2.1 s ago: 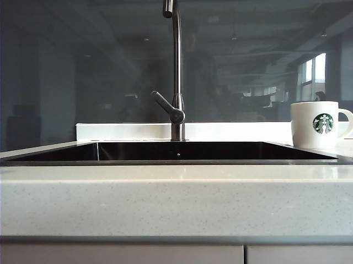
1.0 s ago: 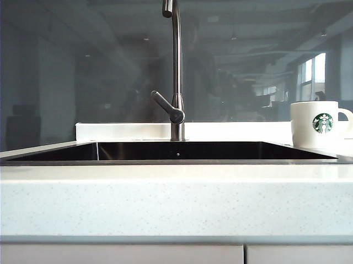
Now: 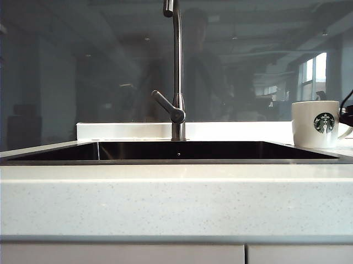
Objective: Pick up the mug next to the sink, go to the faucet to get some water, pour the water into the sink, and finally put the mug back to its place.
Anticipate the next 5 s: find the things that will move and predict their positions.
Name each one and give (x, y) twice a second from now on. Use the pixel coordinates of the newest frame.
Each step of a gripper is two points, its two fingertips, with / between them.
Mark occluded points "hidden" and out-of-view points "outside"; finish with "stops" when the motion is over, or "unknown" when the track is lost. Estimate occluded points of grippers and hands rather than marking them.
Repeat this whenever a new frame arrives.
white Starbucks mug: (317, 125) (309, 117) (252, 81) (171, 40) stops
robot's left gripper: (1, 58)/(2, 57) (68, 88)/(69, 88) (116, 117)/(117, 117) (138, 114)/(147, 112) (161, 92)/(169, 89) (166, 94)/(171, 90) (168, 96)/(171, 91) (168, 96)/(171, 91) (168, 96)/(171, 91) (168, 95)/(171, 91) (165, 98)/(172, 96)
robot's right gripper: (345, 120)/outside (346, 123)/(348, 123) (257, 75)/(259, 76) (195, 47)/(197, 47) stops

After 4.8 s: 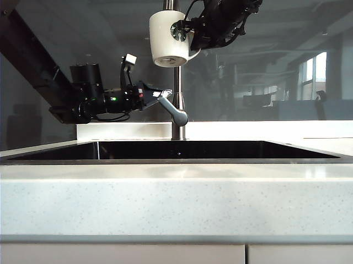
white Starbucks mug: (170, 39) (172, 35) (173, 36) (182, 39) (204, 53) (220, 67) (234, 61) (248, 41) (241, 13) (241, 15) (231, 17)
robot's left gripper: (167, 95)/(172, 91) (160, 102)/(170, 102) (149, 94)/(160, 93) (136, 73)/(138, 69) (107, 30)/(107, 29) (101, 9)/(100, 8) outside outside stops
robot's right gripper: (195, 47)/(197, 47) (195, 41)/(197, 41) (196, 41)/(198, 41) (200, 50)/(202, 50) (228, 58)/(230, 58) (231, 55)/(232, 54) (236, 46)/(236, 45) (239, 25)/(239, 23) outside outside outside

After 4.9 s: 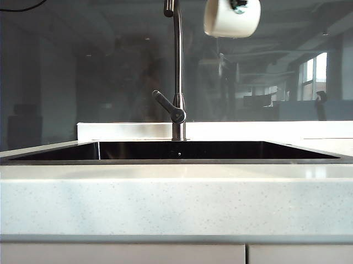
white Starbucks mug: (232, 15) (225, 34) (259, 51) (293, 76) (321, 105) (321, 113) (320, 117) (319, 122) stops
robot's right gripper: outside (247, 27)/(249, 26) (275, 58)/(277, 58) (326, 88)/(328, 88) (350, 104)/(352, 103) (349, 114)/(352, 114) (348, 117)/(350, 117) (345, 115)/(352, 114) (348, 121)/outside outside outside

